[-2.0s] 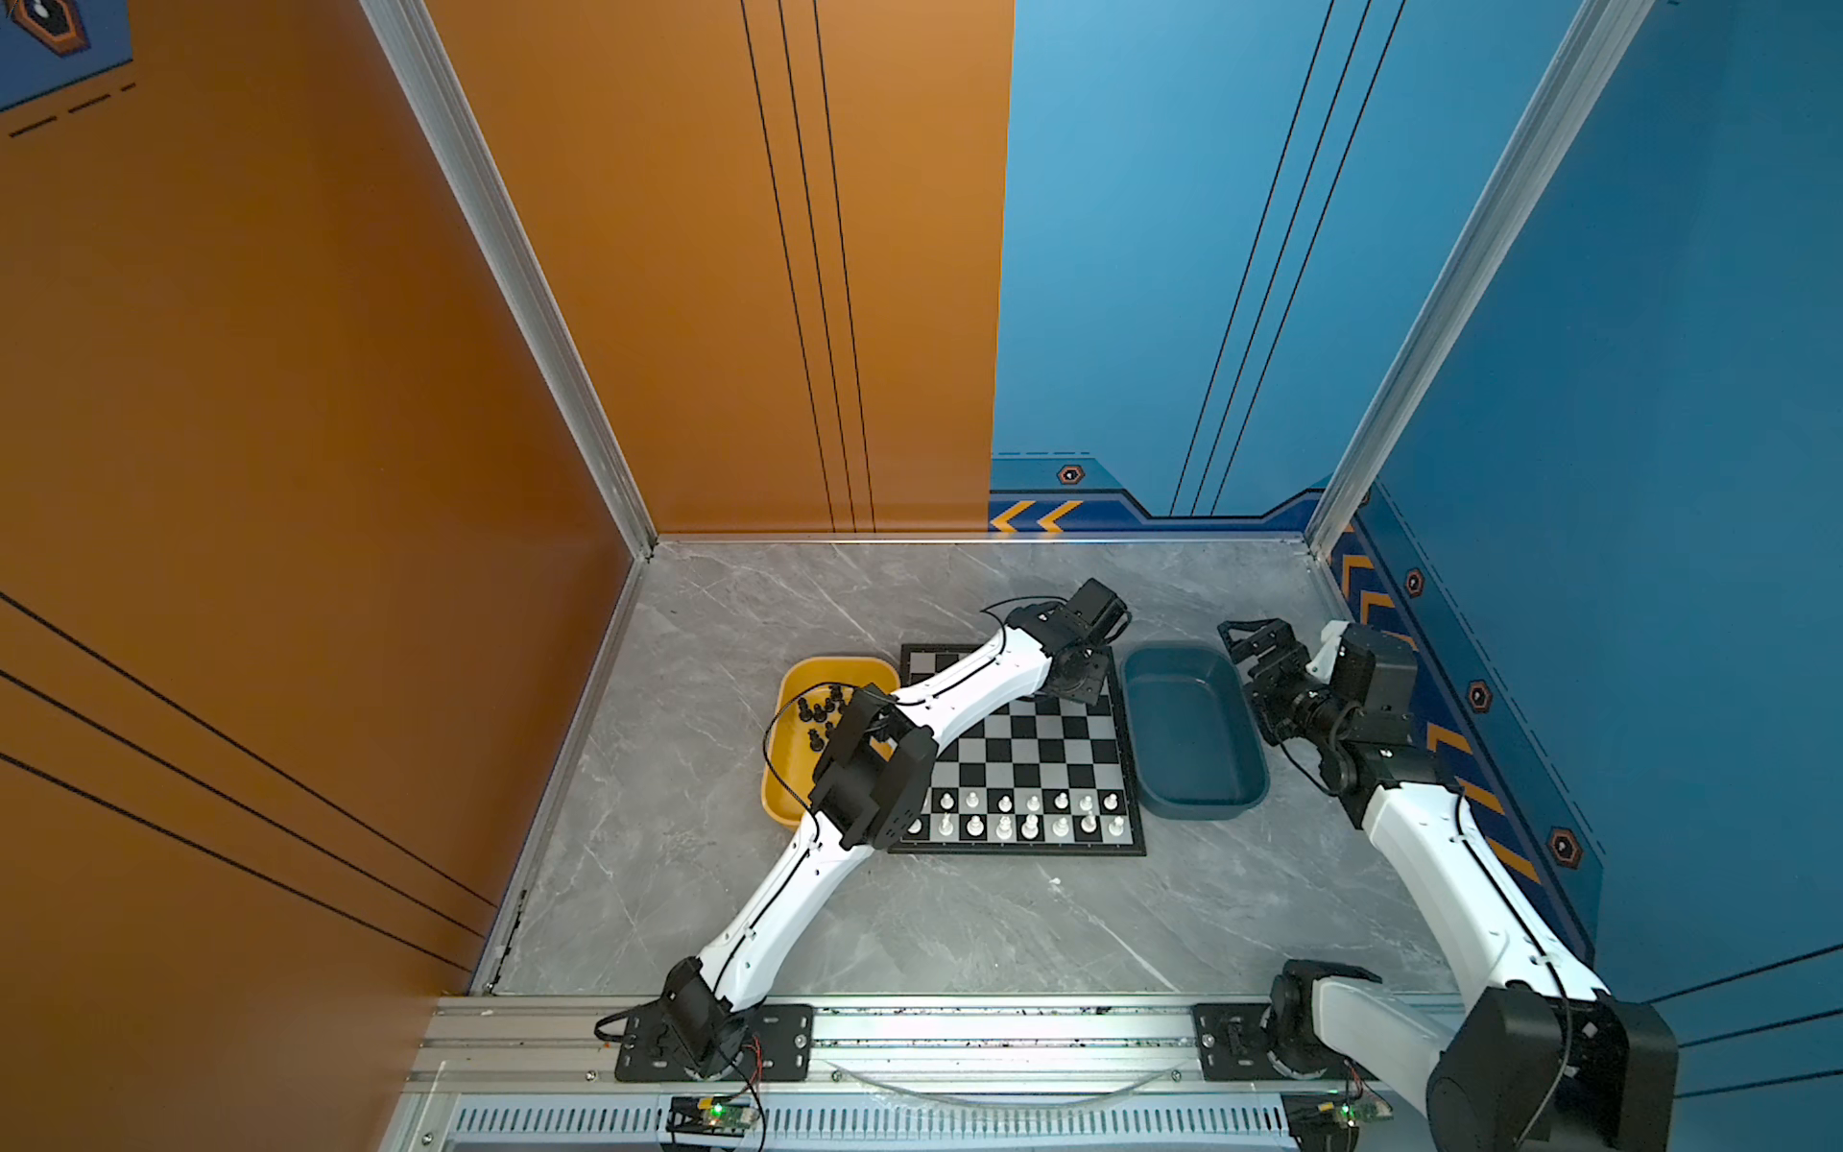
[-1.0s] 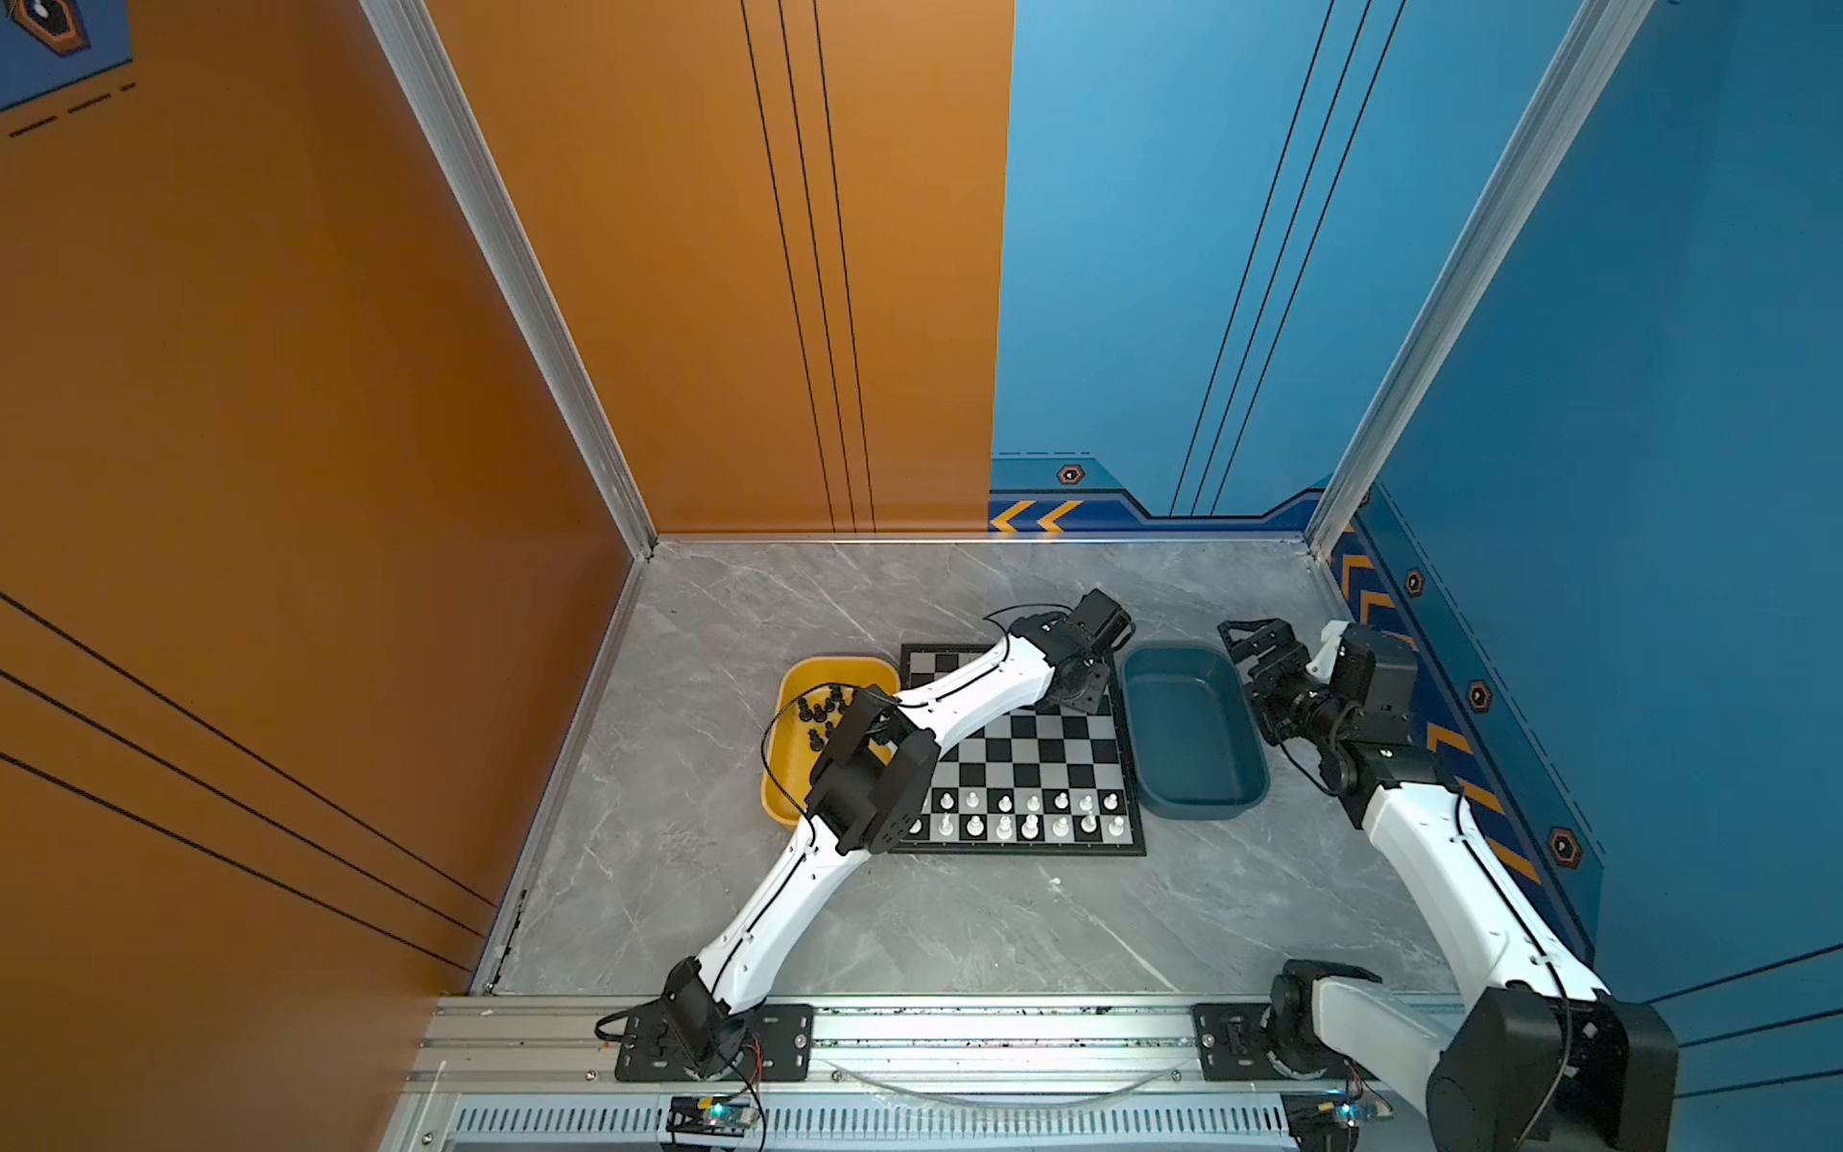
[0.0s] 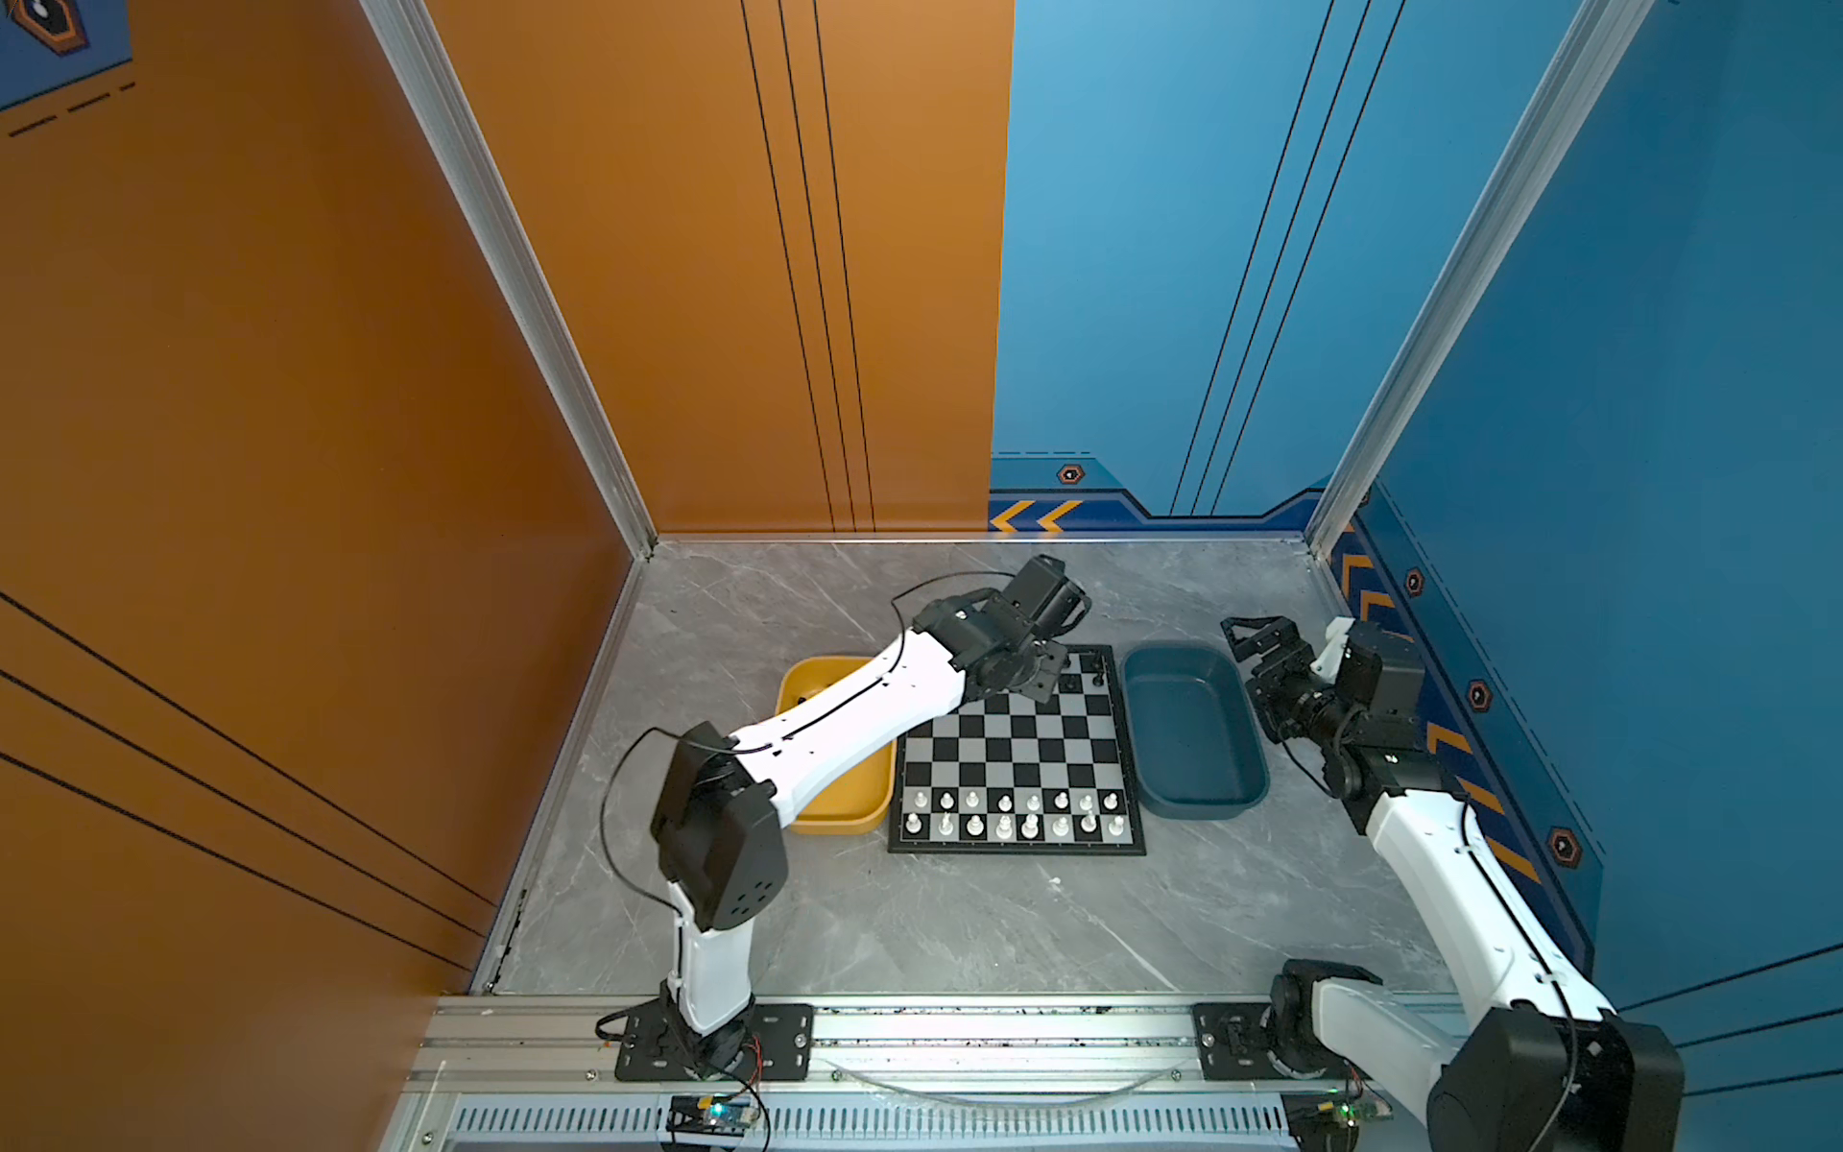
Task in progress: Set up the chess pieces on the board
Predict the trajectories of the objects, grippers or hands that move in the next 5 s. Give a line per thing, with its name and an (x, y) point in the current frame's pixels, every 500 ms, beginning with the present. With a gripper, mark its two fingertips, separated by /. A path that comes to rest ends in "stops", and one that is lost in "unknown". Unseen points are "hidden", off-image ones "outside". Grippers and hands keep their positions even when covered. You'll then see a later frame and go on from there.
robot's left gripper: (1015, 656)/(1039, 666) (849, 685)/(875, 685) (854, 700)/(880, 698) (864, 700)/(887, 699) (874, 701)/(888, 700) (879, 702)/(889, 701) (883, 702)/(888, 701) (889, 667)/(895, 666) (970, 618)/(975, 618) (1028, 641)/(1033, 642) (1043, 649)/(1048, 650)

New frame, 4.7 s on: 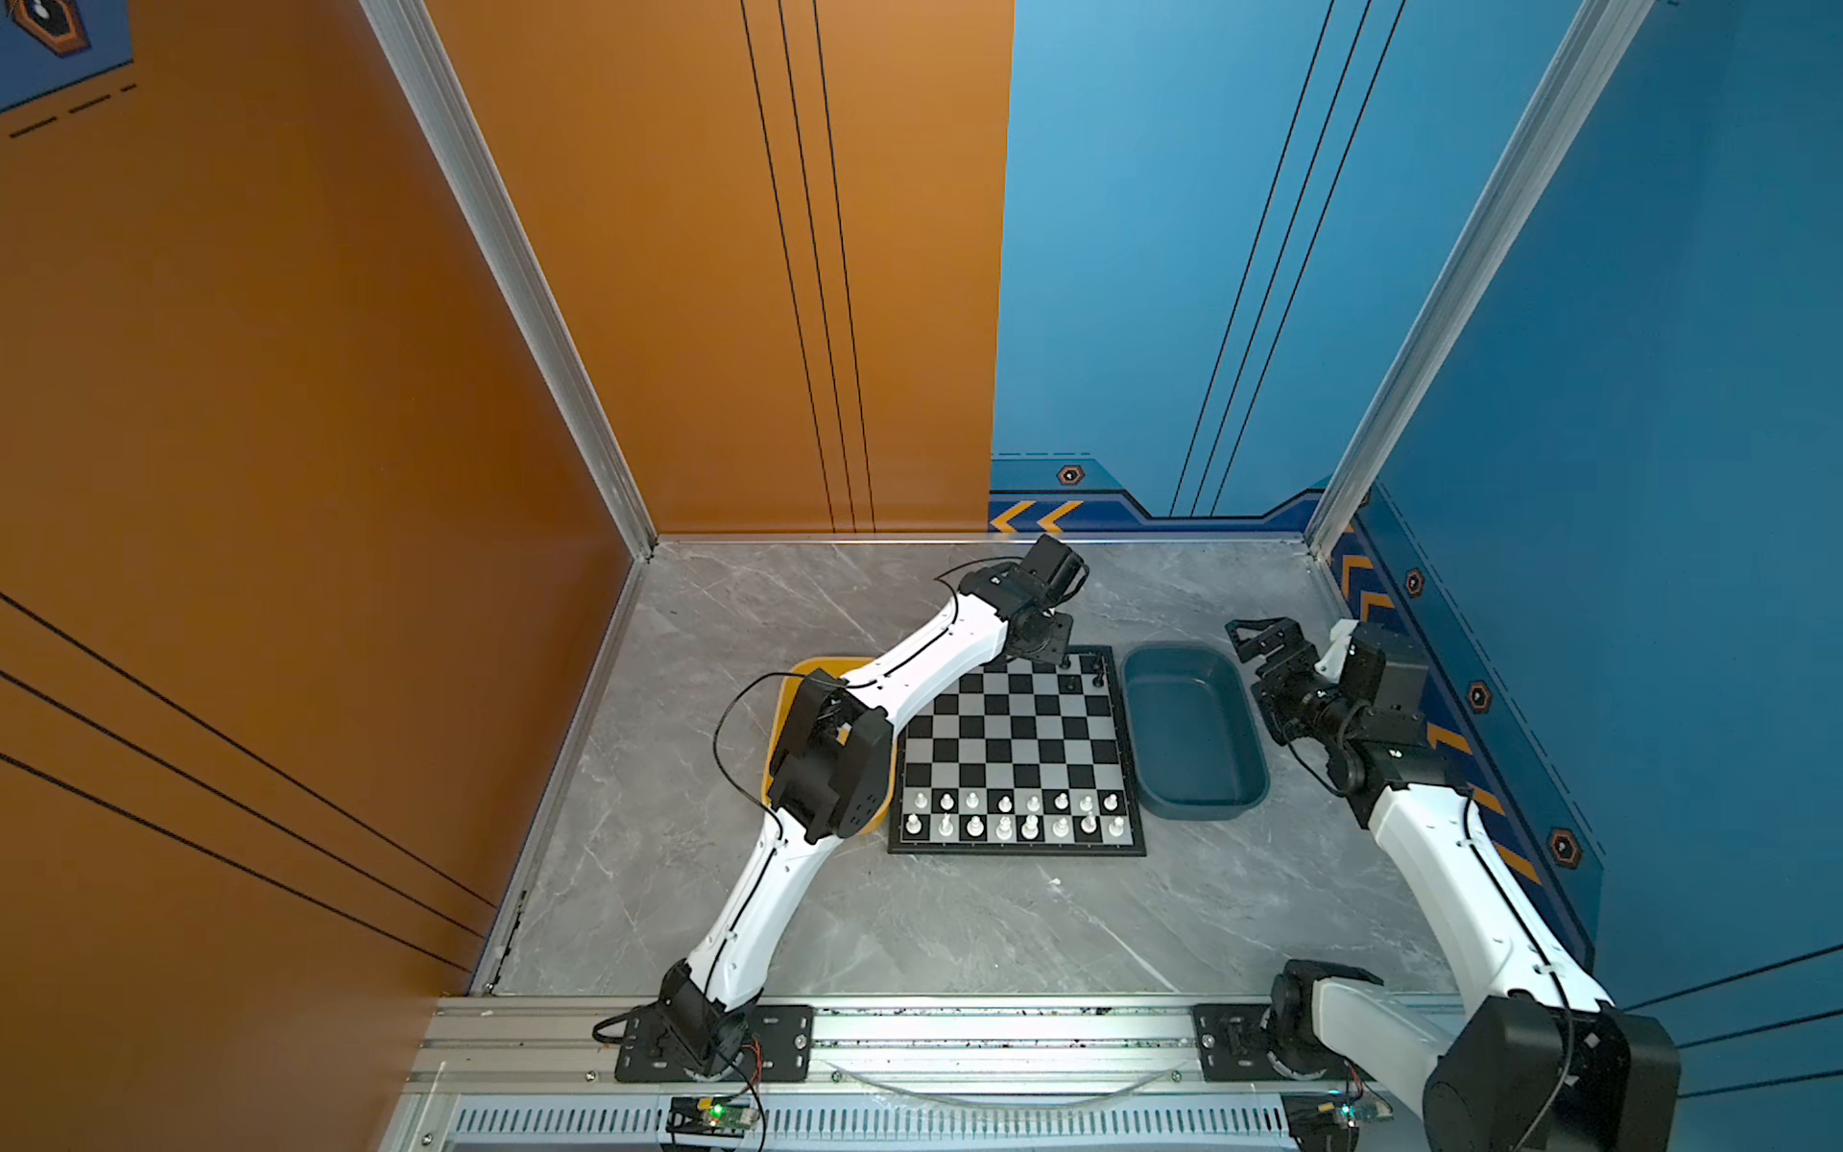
robot's left gripper: (1039, 643)/(1044, 644) (1044, 649)/(1048, 651) (1046, 648)/(1051, 649) (1045, 648)/(1053, 651) (1045, 649)/(1058, 653) (1045, 649)/(1058, 653) (1043, 651)/(1058, 656) (1040, 659)/(1057, 665) (1023, 666)/(1040, 673) (1007, 644)/(1025, 652) (854, 682)/(877, 684)

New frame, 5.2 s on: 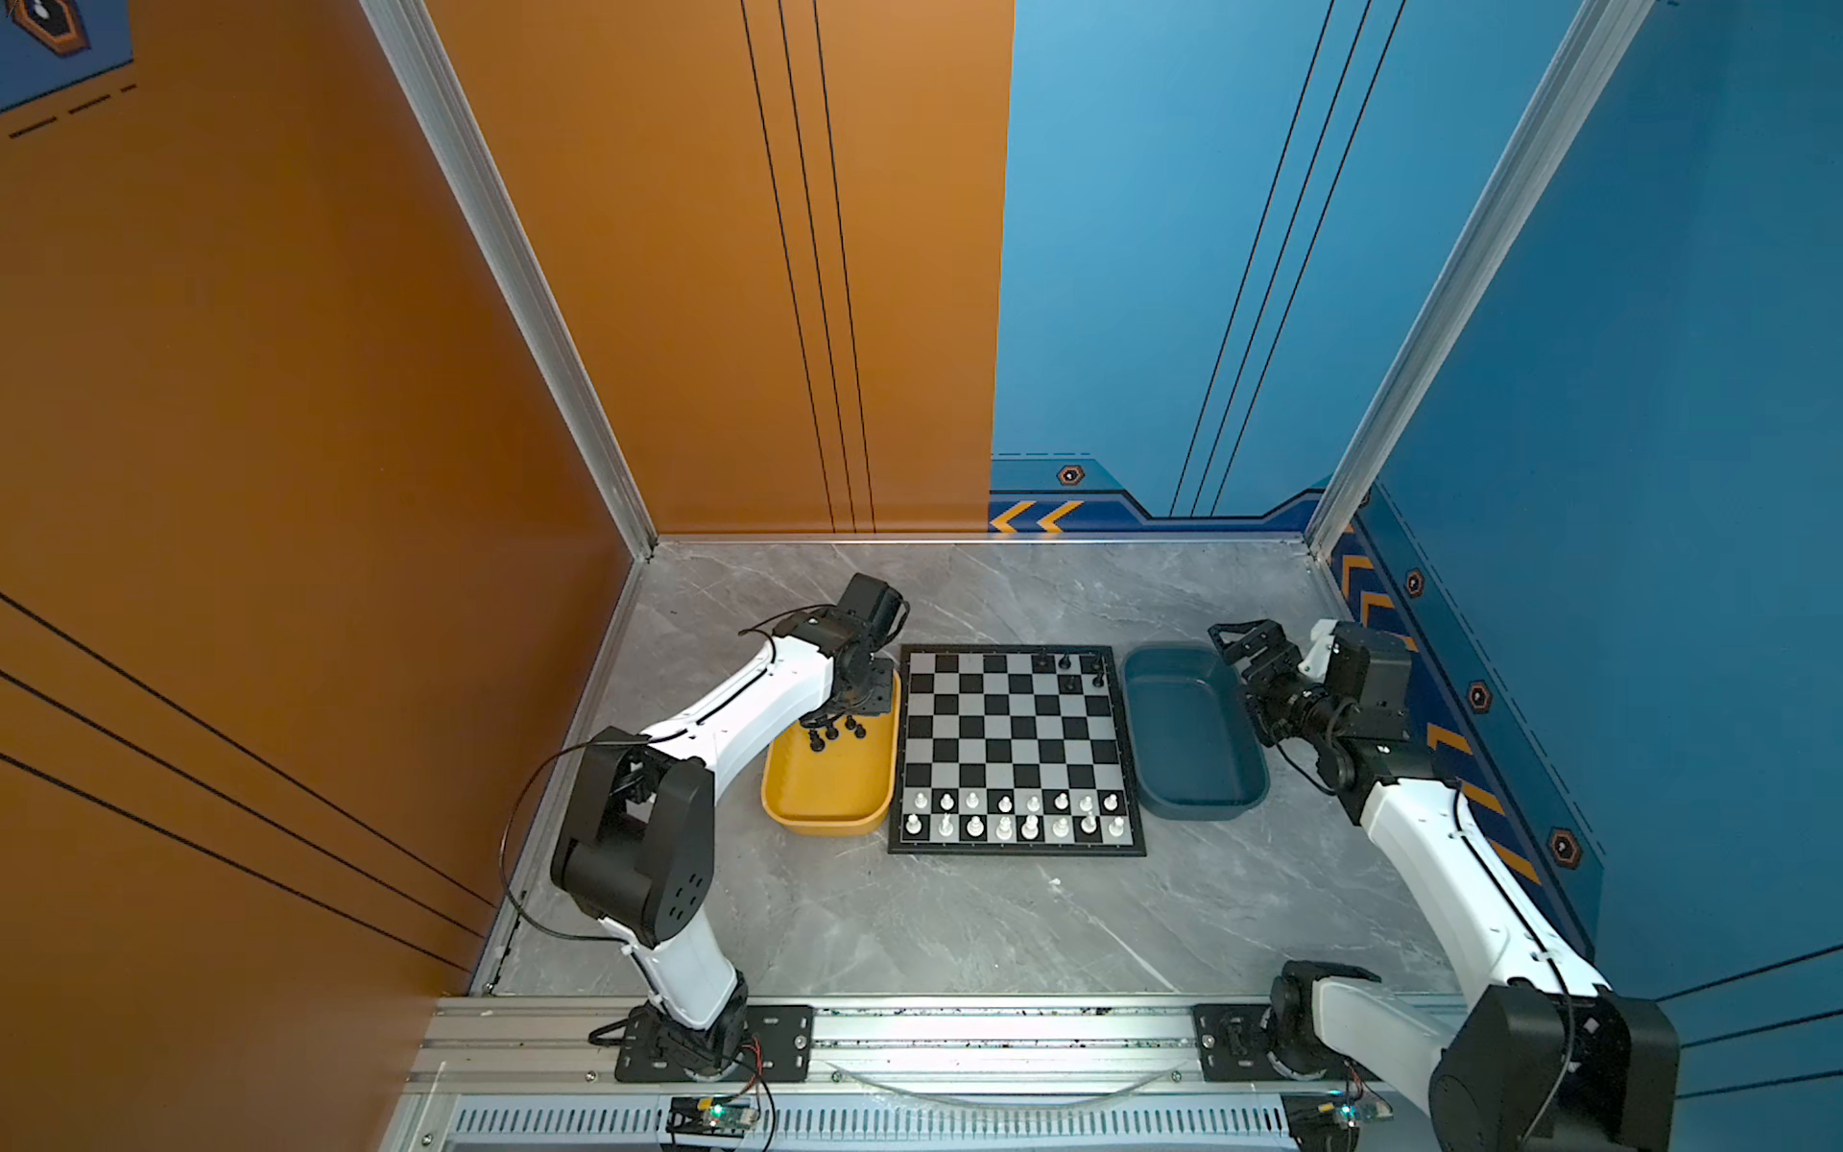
robot's left gripper: (846, 698)/(869, 699) (852, 713)/(871, 713) (855, 721)/(871, 721) (857, 729)/(868, 729) (860, 727)/(864, 727) (934, 667)/(938, 668) (1027, 678)/(1031, 680) (1050, 678)/(1054, 679) stops

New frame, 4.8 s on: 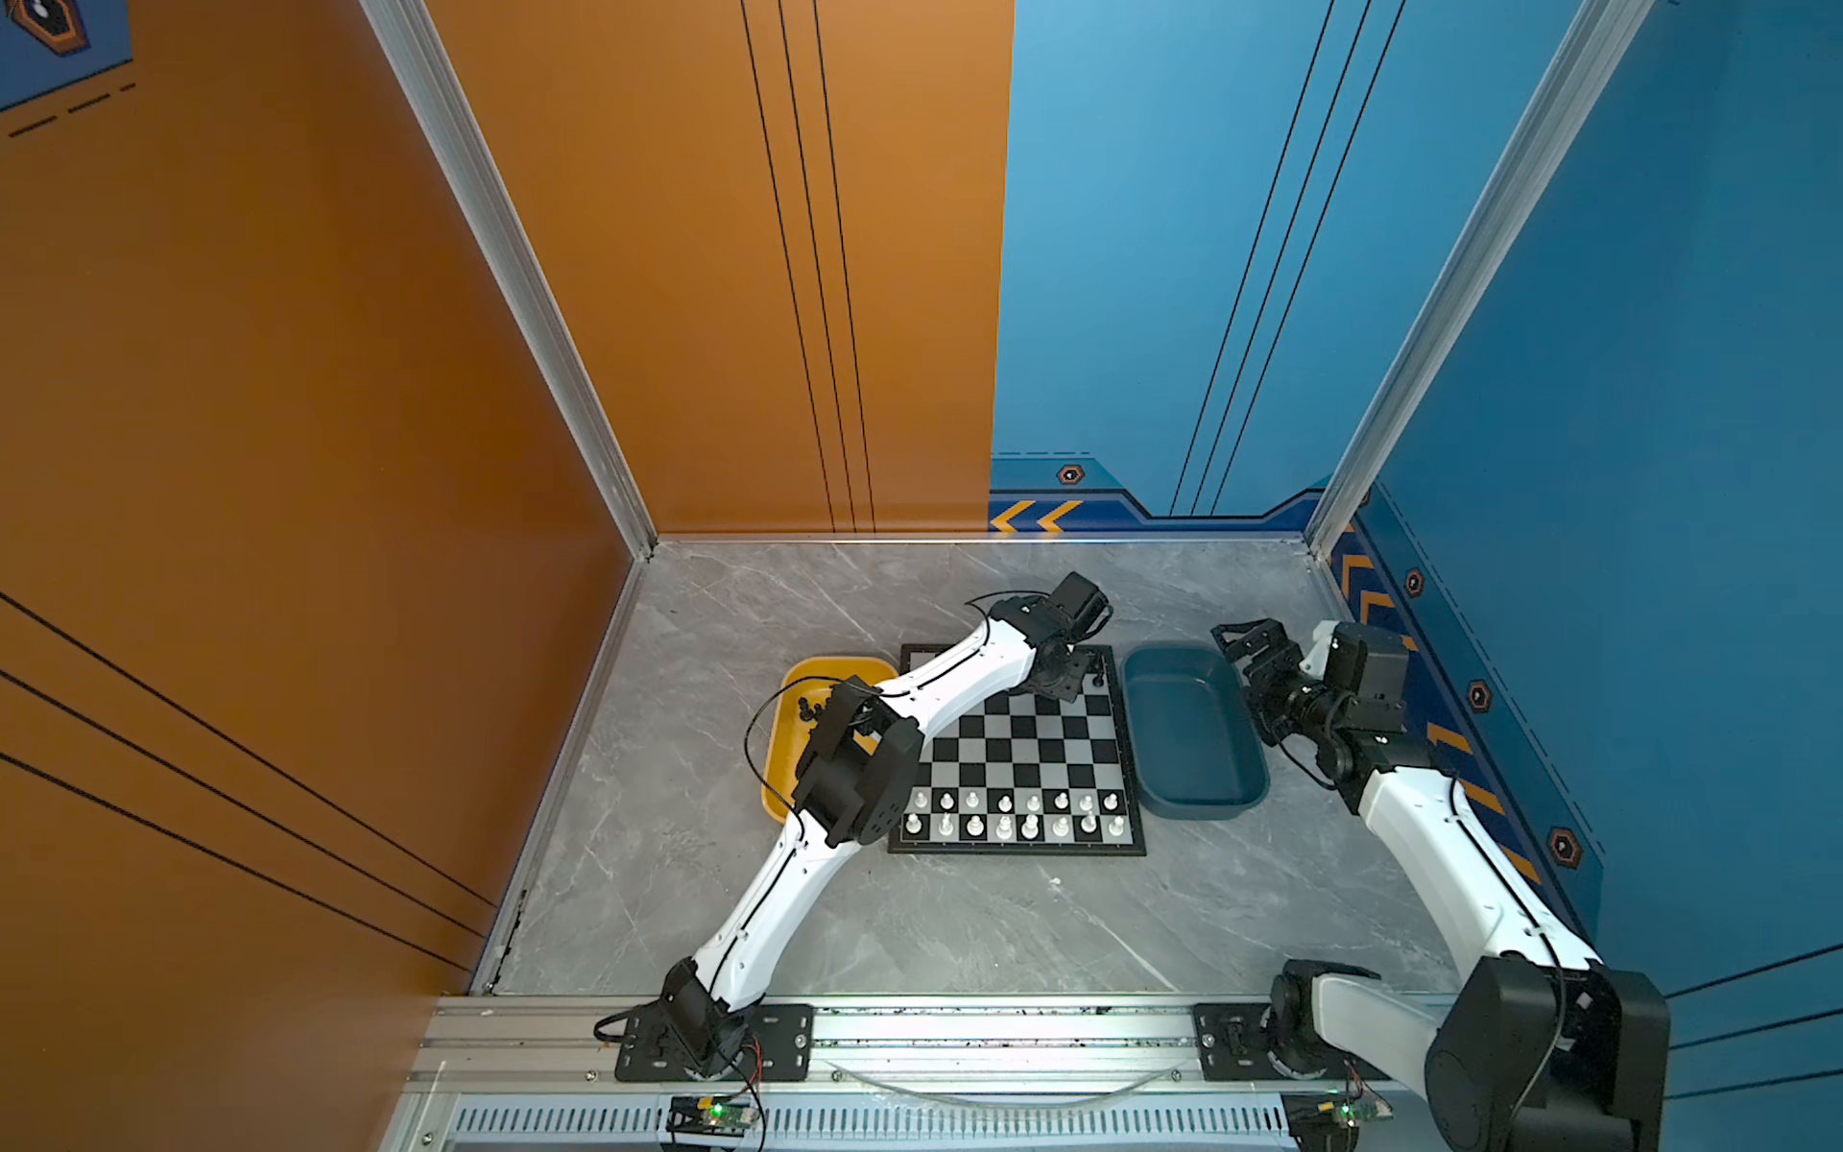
robot's left gripper: (1050, 681)/(1056, 683) (1045, 682)/(1060, 688) (1034, 685)/(1053, 693) (1015, 683)/(1036, 691) (861, 677)/(884, 679) (792, 715)/(820, 712) (796, 721)/(825, 717) (801, 733)/(825, 730) stops

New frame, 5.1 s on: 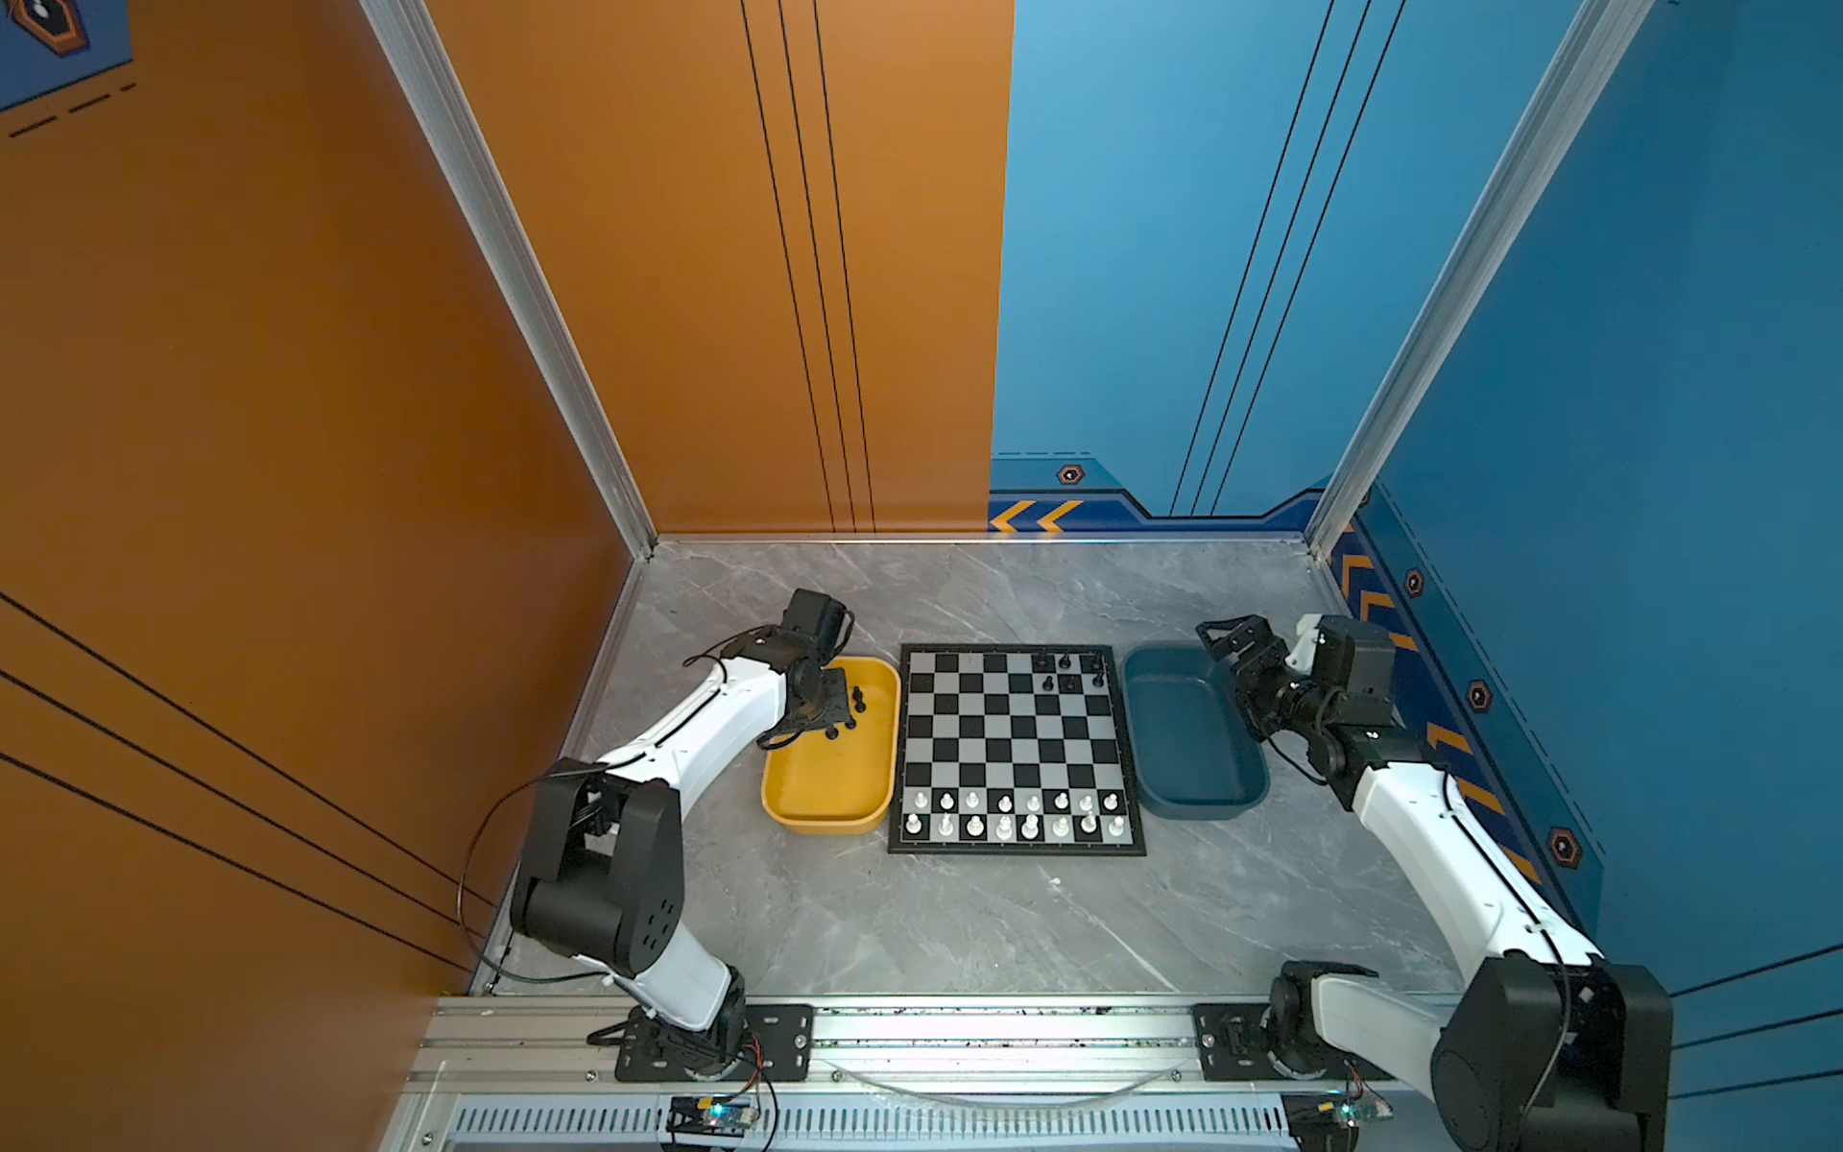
robot's left gripper: (813, 716)/(819, 714) (889, 637)/(895, 637) (985, 634)/(991, 634) (997, 649)/(1003, 650) (995, 652)/(1000, 653) (994, 653)/(1001, 654) (993, 653)/(1010, 657) (992, 653)/(1012, 658) (990, 657)/(1013, 663) (980, 654)/(1008, 662) (936, 609)/(970, 617)

